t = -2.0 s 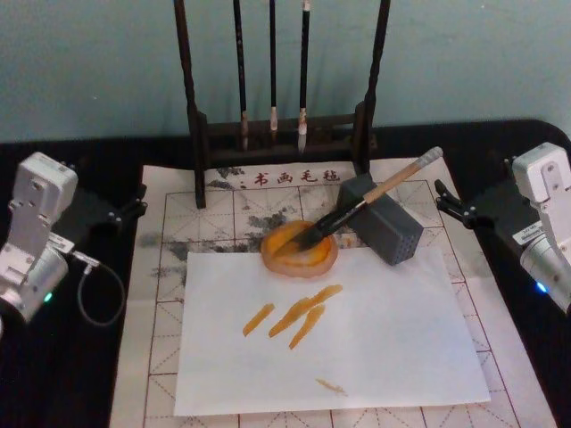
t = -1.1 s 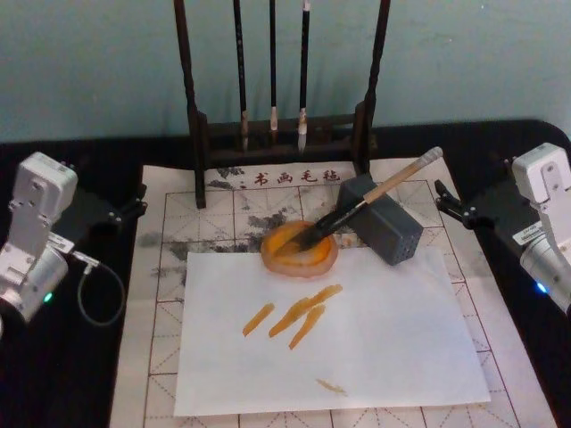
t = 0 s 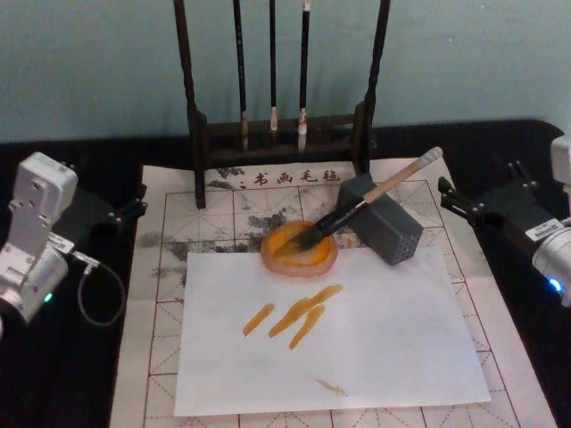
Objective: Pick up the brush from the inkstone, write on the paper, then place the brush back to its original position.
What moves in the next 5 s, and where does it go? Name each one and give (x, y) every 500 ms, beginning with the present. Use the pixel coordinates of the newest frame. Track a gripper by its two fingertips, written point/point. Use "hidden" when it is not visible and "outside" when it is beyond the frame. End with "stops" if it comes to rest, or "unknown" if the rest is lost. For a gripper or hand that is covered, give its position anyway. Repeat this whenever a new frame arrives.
robot's right gripper: (443, 179)/(494, 157) (431, 183)/(474, 175) (419, 175)/(451, 185) (403, 164)/(431, 182) (395, 158)/(420, 179) (396, 154)/(422, 175) (396, 154)/(422, 176) (396, 154)/(422, 176) (397, 155)/(420, 174) (403, 161)/(414, 170) (407, 163)/(413, 168)

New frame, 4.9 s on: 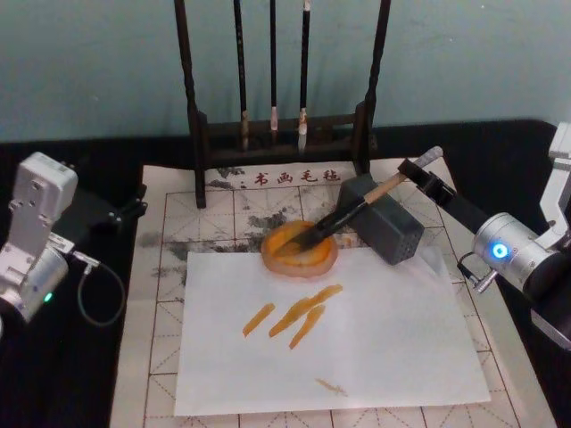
large calligraphy brush with wooden handle: (356, 205) (356, 205) (359, 201) (361, 195) (364, 186) (360, 190) (352, 212) (338, 242) (330, 247) (322, 252) (314, 257)
robot's right gripper: (407, 163)/(413, 168) (407, 163)/(413, 168) (410, 158)/(415, 163) (414, 148)/(418, 154) (418, 141)/(422, 147) (415, 139)/(418, 145) (402, 153)/(405, 158) (383, 175)/(387, 179) (370, 184)/(373, 187) (358, 186)/(362, 190) (352, 189)/(356, 192)

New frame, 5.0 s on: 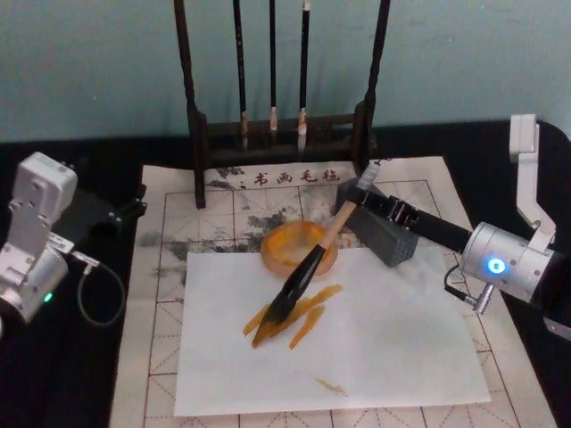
large calligraphy brush with wooden handle: (314, 257) (314, 257) (317, 255) (323, 248) (331, 240) (338, 232) (341, 222) (343, 217) (343, 216) (344, 212) (347, 197)
robot's right gripper: (352, 189)/(356, 192) (350, 189)/(355, 192) (353, 188)/(358, 191) (359, 183)/(364, 186) (368, 175)/(373, 179) (377, 168)/(381, 172) (383, 159)/(387, 163) (386, 154)/(390, 158) (386, 154)/(391, 158) (387, 152)/(391, 156) (393, 141)/(398, 146)

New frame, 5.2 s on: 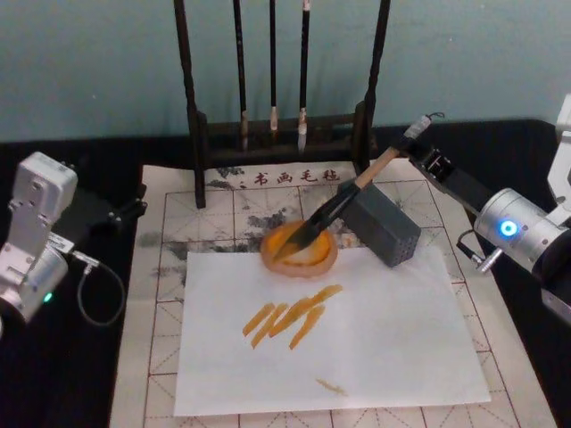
large calligraphy brush with wooden handle: (349, 191) (353, 192) (356, 194) (355, 198) (355, 201) stops
robot's right gripper: (398, 136)/(403, 141) (404, 138)/(409, 144) (406, 143)/(411, 149) (405, 149)/(410, 155) (405, 154)/(410, 160) (407, 158)/(412, 164) (407, 158)/(412, 164) (407, 157)/(412, 163) (401, 151)/(415, 167) (397, 145)/(420, 173) (397, 145)/(421, 173)

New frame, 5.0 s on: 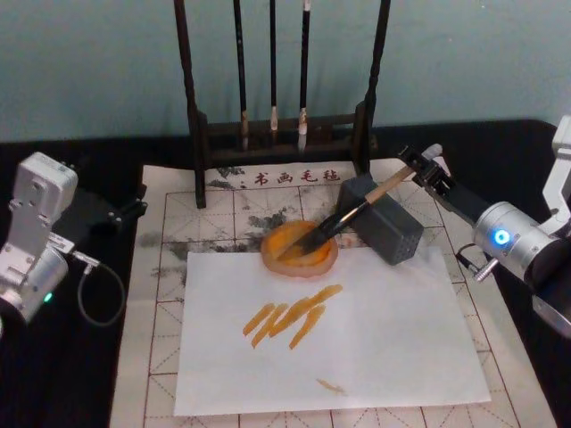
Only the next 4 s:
robot's right gripper: (397, 145)/(421, 173) (412, 142)/(440, 162) (427, 167)/(465, 168) (428, 192)/(472, 184) stops

